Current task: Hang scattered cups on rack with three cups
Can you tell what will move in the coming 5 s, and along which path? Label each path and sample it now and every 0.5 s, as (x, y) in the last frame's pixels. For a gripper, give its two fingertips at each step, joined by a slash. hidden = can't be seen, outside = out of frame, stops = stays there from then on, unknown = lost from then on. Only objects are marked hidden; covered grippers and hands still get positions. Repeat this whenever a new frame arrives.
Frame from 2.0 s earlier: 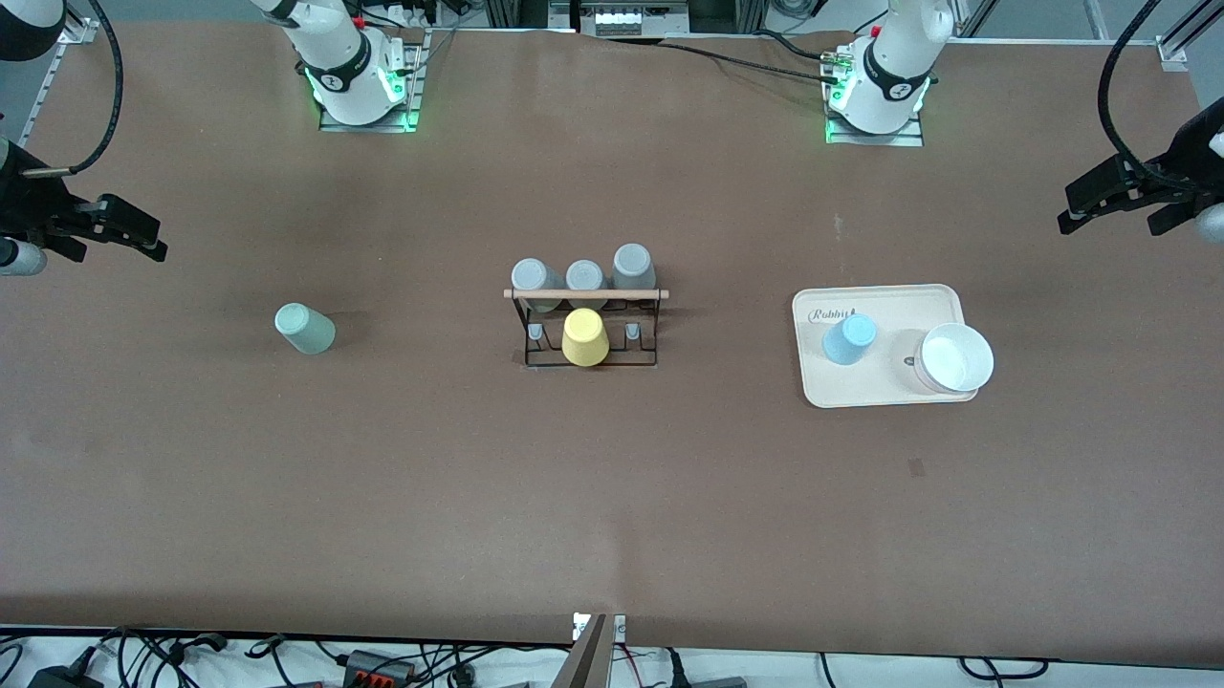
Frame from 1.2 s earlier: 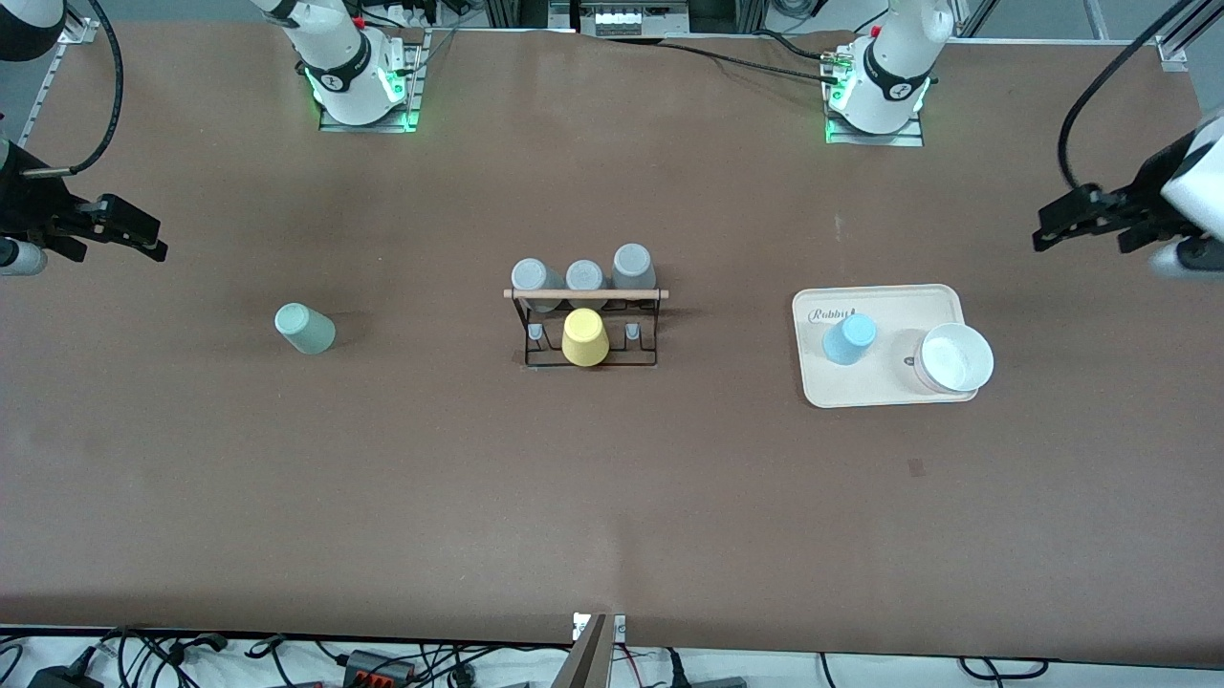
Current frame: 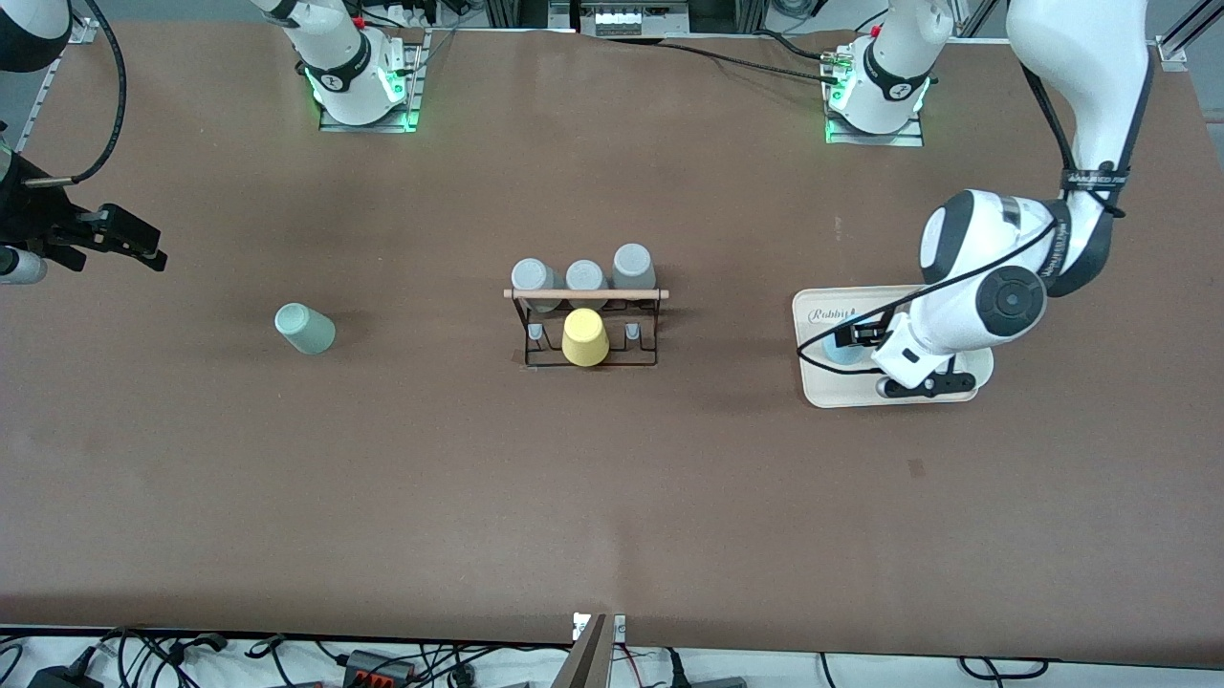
light blue cup: (849, 338) (849, 338) (847, 338) (849, 340) (867, 350) (797, 347) (726, 345) (658, 342) hidden hidden hidden
robot's left gripper: (846, 341)/(900, 335) (832, 333)/(883, 328) (830, 335)/(878, 330) (839, 336)/(873, 333) (862, 343)/(900, 338) (808, 341)/(847, 328) (708, 337)/(744, 319) (647, 332)/(683, 313) (625, 320)/(659, 301) (621, 328)/(653, 310) (619, 334)/(651, 315)

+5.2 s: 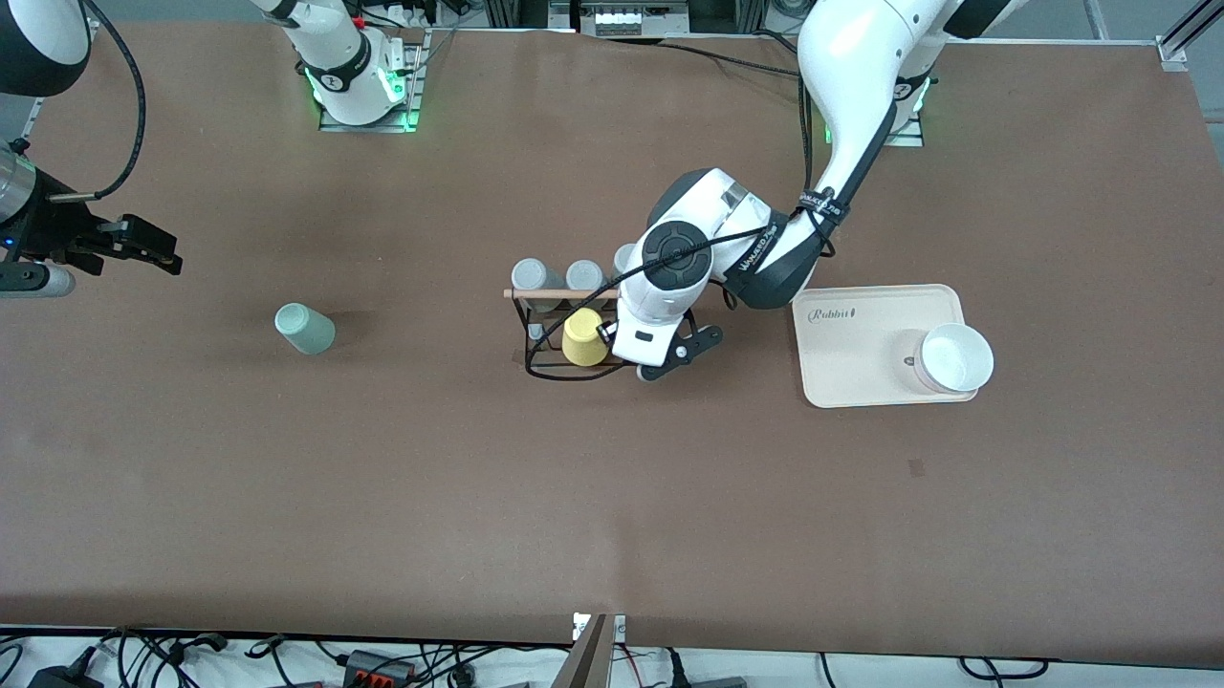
mint green cup: (304, 329) (304, 329) (304, 329) (304, 329) (304, 329) (304, 329) (306, 329) (306, 329) (300, 336) (303, 345) (385, 350)
robot's left gripper: (618, 335)/(651, 316) (615, 347)/(662, 319) (701, 360)/(740, 333) (830, 355)/(891, 325) (944, 335)/(1015, 320) (1032, 277)/(1109, 275) (1026, 242)/(1108, 247) (1045, 236)/(1128, 241) stops
robot's right gripper: (102, 268)/(175, 268) (127, 287)/(196, 286) (158, 301)/(225, 299) (204, 325)/(264, 322) (243, 332)/(297, 329) (266, 331)/(316, 329) (268, 320)/(318, 320) (267, 320)/(316, 320) (276, 322)/(311, 322) (274, 336)/(311, 334) (360, 339)/(401, 333)

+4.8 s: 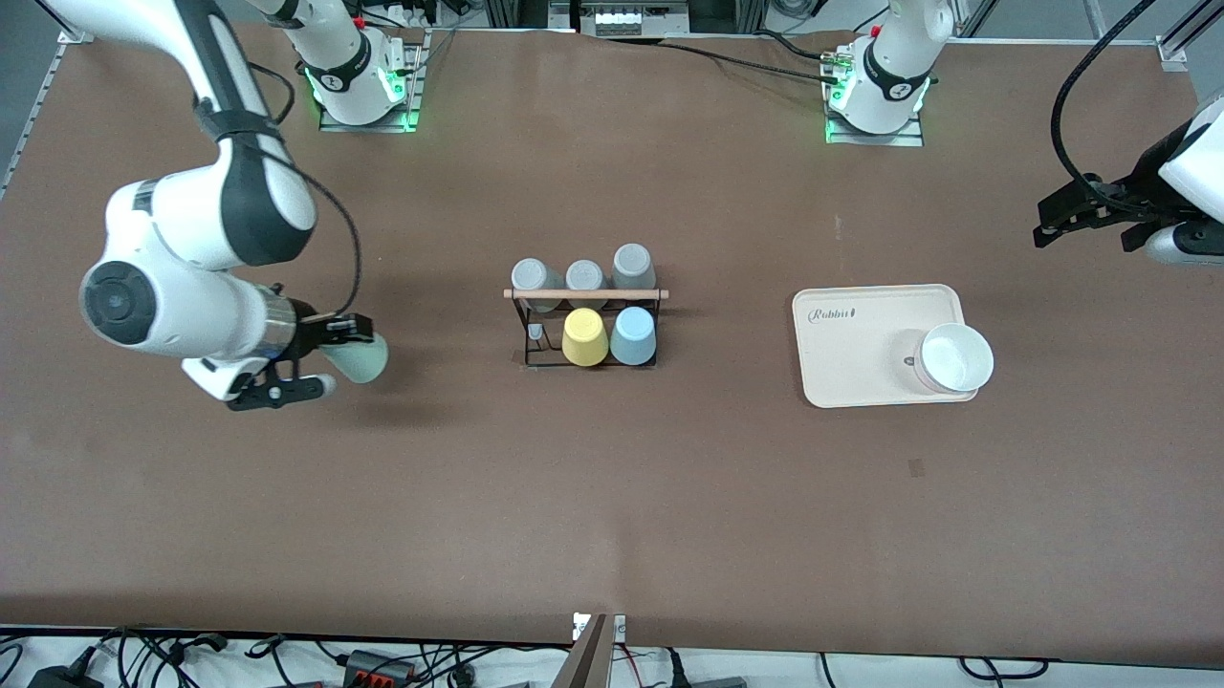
mint green cup: (354, 354) (456, 341) (500, 338) (525, 337) (535, 340) stops
robot's right gripper: (328, 342)/(367, 336) (431, 323)/(473, 324) (492, 308)/(534, 313) (508, 312)/(548, 318) (513, 324)/(552, 330) (509, 326)/(554, 335) (459, 334)/(517, 350) (283, 365)/(348, 378) (107, 353)/(181, 357) (50, 327)/(130, 328) (78, 296)/(153, 296)

